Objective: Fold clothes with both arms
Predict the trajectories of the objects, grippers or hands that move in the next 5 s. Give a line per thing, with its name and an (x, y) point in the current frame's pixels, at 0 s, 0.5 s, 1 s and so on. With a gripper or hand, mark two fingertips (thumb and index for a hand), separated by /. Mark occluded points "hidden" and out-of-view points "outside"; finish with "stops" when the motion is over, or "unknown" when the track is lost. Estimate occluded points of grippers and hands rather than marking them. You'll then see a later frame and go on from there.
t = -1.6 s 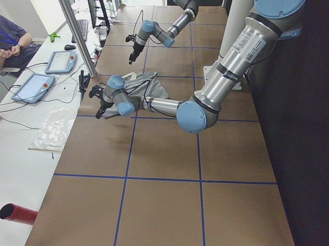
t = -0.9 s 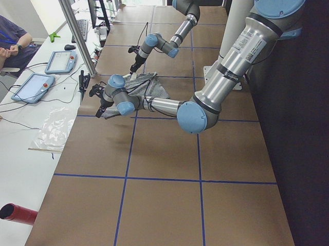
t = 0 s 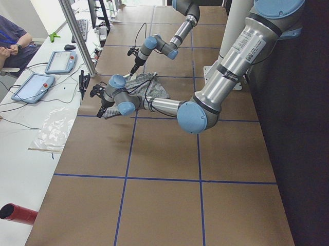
striped shirt: (136, 94) (136, 94) (136, 94) (137, 94) (139, 89) (141, 84) (141, 82) stops
hand on the right: (10, 48)/(9, 51) (10, 48)/(9, 51) (10, 48)/(8, 52) (10, 48)/(8, 52) (9, 48)/(8, 51) (9, 47)/(8, 50) (10, 48)/(8, 51) (10, 48)/(9, 52) (11, 49)/(10, 52) (15, 55)/(15, 59) (18, 60)/(20, 64)
robot's left gripper: (100, 117)/(106, 107) (100, 117)/(106, 107) (100, 117)/(106, 107) (100, 117)/(106, 107) (100, 115)/(107, 106) (102, 113)/(109, 103) (103, 112)/(109, 103) (104, 110)/(110, 101) (105, 110)/(111, 100) stops
robot's right gripper: (131, 76)/(134, 73) (132, 76)/(135, 72) (133, 75)/(134, 73) (133, 75)/(135, 74) (134, 73)/(135, 73) (145, 66)/(145, 65) (152, 64)/(152, 64) (153, 63)/(154, 59) (160, 63)/(160, 55) (169, 68)/(167, 61) (171, 69)/(168, 65)

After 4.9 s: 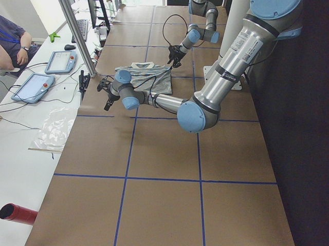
striped shirt: (142, 80) (142, 80) (142, 80) (142, 80) (142, 80) (143, 80) (144, 79) (145, 78) (147, 77) stops
robot's right gripper: (171, 69)/(168, 64) (170, 69)/(168, 65) (171, 69)/(168, 65) (171, 70)/(169, 66) (171, 70)/(169, 66) (171, 70)/(169, 67) (169, 69)/(169, 68) (170, 63)/(170, 63) (176, 62)/(176, 62) (176, 62)/(174, 56) (164, 61)/(163, 56)

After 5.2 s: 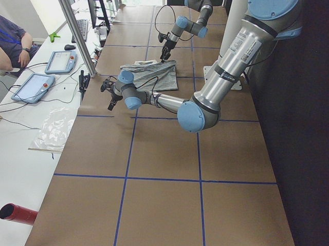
robot's left gripper: (110, 110)/(116, 100) (110, 110)/(116, 100) (111, 110)/(116, 100) (111, 109)/(116, 100) (111, 109)/(116, 100) (111, 109)/(116, 99) (111, 109)/(116, 99) (112, 107)/(118, 97) (113, 108)/(118, 98) (113, 107)/(119, 97) (118, 99)/(122, 88)
robot's right gripper: (162, 63)/(161, 60) (159, 65)/(158, 61) (153, 66)/(153, 63) (153, 66)/(153, 64) (154, 67)/(154, 65) (154, 67)/(154, 66) (154, 66)/(154, 66) (155, 63)/(155, 63) (157, 63)/(157, 63) (155, 63)/(155, 60) (152, 57)/(151, 52)

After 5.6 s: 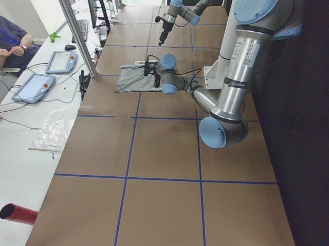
hand on the right: (11, 50)/(10, 53) (11, 49)/(9, 53) (11, 49)/(9, 53) (11, 49)/(9, 53) (11, 49)/(9, 53) (10, 49)/(8, 52) (9, 49)/(7, 52) (9, 49)/(8, 52) (11, 50)/(10, 53) (13, 50)/(11, 54) (33, 47)/(36, 50)
robot's left gripper: (155, 85)/(156, 72) (174, 85)/(172, 75) (175, 88)/(172, 82) (175, 90)/(172, 84) (175, 91)/(173, 84) (176, 90)/(174, 84) (176, 89)/(174, 85) (175, 86)/(175, 86) stops
robot's right gripper: (160, 46)/(162, 44) (162, 45)/(165, 44) (162, 45)/(165, 45) (162, 46)/(166, 45) (163, 46)/(166, 46) (163, 47)/(166, 46) (163, 47)/(166, 46) (165, 50)/(168, 49) (170, 59)/(174, 56) (171, 64)/(175, 60) (169, 64)/(173, 60)

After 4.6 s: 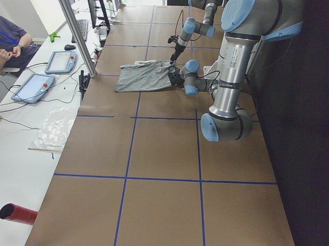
striped shirt: (147, 76) (147, 76) (147, 76) (147, 76) (147, 76) (147, 76) (148, 76) (154, 75) (159, 73) stops
hand on the right: (13, 50)/(12, 54) (34, 47)/(37, 50) outside outside outside outside outside outside outside outside outside
robot's left gripper: (175, 84)/(175, 84) (175, 84)/(175, 84) (175, 84)/(175, 84) (175, 84)/(175, 84) (175, 84)/(175, 84) (175, 84)/(175, 84) (175, 84)/(175, 84) (175, 84)/(175, 83) (178, 72)/(178, 71) (184, 60)/(184, 60) (166, 66)/(166, 65)
robot's right gripper: (171, 64)/(175, 61) (168, 64)/(172, 60) (166, 66)/(170, 62) (167, 68)/(171, 63) (169, 69)/(173, 64) (169, 69)/(173, 64) (170, 69)/(172, 66) (170, 67)/(170, 67) (173, 59)/(173, 59) (181, 47)/(181, 47) (166, 54)/(166, 54)

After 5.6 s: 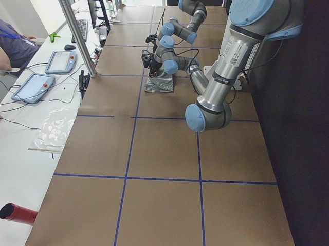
robot's left gripper: (150, 76)/(150, 76) (147, 85)/(147, 84) (147, 86)/(146, 85) (140, 92)/(141, 82) (139, 93)/(141, 82) (139, 92)/(141, 82) (139, 91)/(141, 81) (144, 90)/(145, 80) (155, 88)/(155, 79) (153, 93)/(153, 84) (137, 97)/(137, 89)
robot's right gripper: (152, 63)/(152, 63) (151, 65)/(151, 64) (150, 65)/(151, 64) (150, 66)/(154, 60) (158, 73)/(159, 65) (155, 73)/(155, 65) (139, 71)/(141, 63) (129, 63)/(132, 55) (130, 59)/(133, 52) stops

